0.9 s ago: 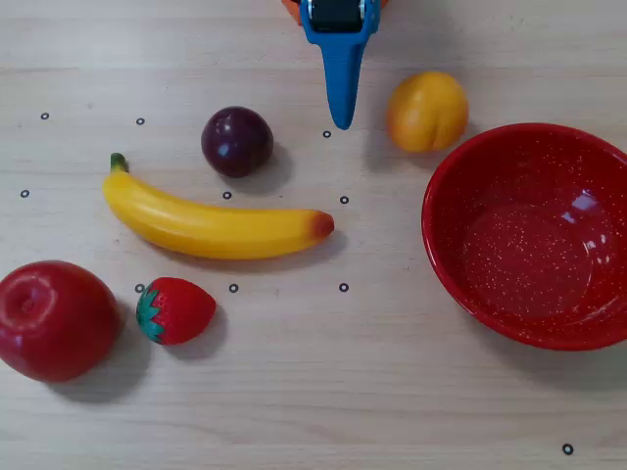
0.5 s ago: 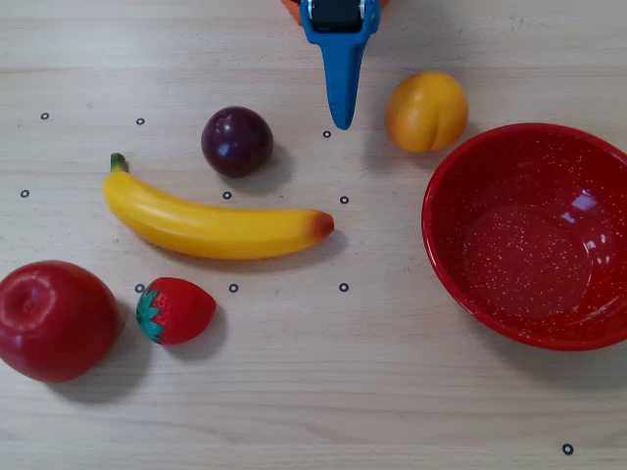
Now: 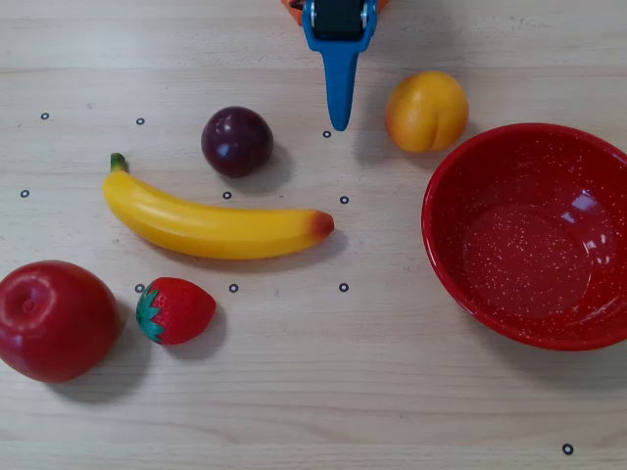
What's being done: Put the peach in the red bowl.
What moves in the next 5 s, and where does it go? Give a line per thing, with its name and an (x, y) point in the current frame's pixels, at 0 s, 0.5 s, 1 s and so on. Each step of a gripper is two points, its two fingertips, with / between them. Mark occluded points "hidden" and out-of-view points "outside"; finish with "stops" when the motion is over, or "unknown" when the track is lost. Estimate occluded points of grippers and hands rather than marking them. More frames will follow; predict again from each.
blue robot gripper: (339, 128)/(339, 123) (338, 94)/(338, 92) (336, 50)/(336, 49) (367, 45)/(367, 43) (396, 96)/(399, 76) (419, 136)/(427, 97) (421, 129)/(441, 74) (420, 157)/(445, 82) (402, 179)/(435, 97) (403, 172)/(434, 97) (402, 167)/(433, 96)

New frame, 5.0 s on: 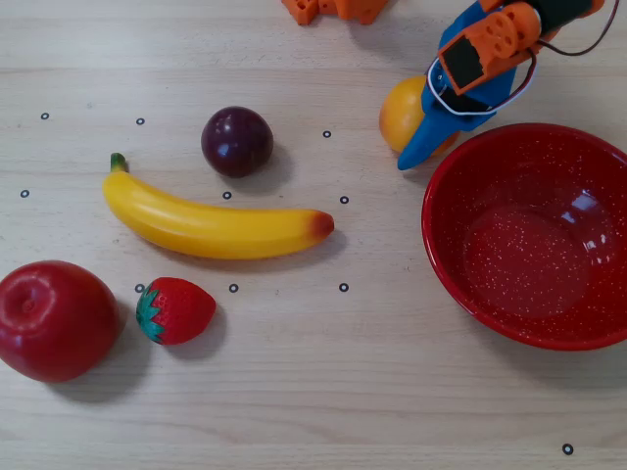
yellow-orange peach: (420, 116) (408, 68) (483, 111) (559, 155) (555, 202) (539, 226) (536, 219) (541, 224) stops
blue robot gripper: (402, 167)/(433, 96) (385, 121)/(420, 51) (495, 165)/(475, 99) (605, 209)/(530, 147) (603, 244)/(513, 173) (588, 250)/(501, 176) (576, 157)/(519, 117) (425, 43)/(421, 39) (350, 62)/(350, 60) (343, 119)/(342, 115) (346, 131)/(345, 126)

